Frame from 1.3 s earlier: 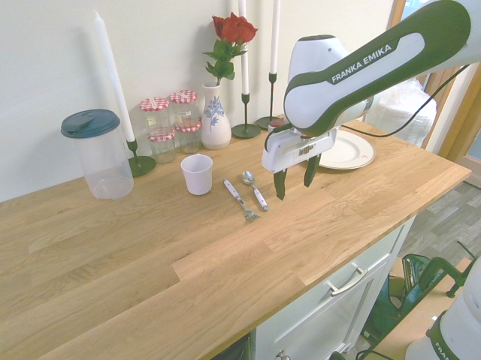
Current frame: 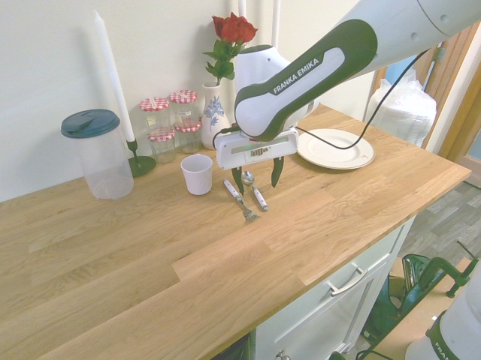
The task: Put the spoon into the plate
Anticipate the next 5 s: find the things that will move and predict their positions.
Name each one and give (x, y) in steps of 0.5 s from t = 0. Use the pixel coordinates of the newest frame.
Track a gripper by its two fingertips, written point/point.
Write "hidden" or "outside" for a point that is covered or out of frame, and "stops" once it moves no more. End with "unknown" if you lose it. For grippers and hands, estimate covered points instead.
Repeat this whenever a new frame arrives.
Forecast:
spoon with white handle: (256, 191) (256, 191) (256, 191) (256, 191) (256, 191) (257, 189) (262, 171) (292, 142) (333, 137) (336, 143) (330, 146)
robot gripper: (243, 196)/(274, 187) (243, 199)/(274, 191) (242, 204)/(274, 193) (244, 204)/(268, 196) (251, 202)/(264, 199) (257, 200)/(266, 197) (265, 182)/(271, 180) (295, 153)/(301, 151) (335, 146)/(341, 145) (338, 152)/(344, 150) (333, 154)/(338, 153)

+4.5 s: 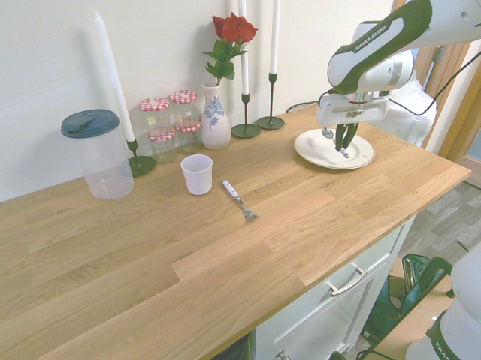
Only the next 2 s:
robot gripper: (338, 151)/(344, 150) (333, 154)/(339, 152) (330, 155)/(335, 153) (324, 149)/(334, 147) (319, 145)/(334, 142)

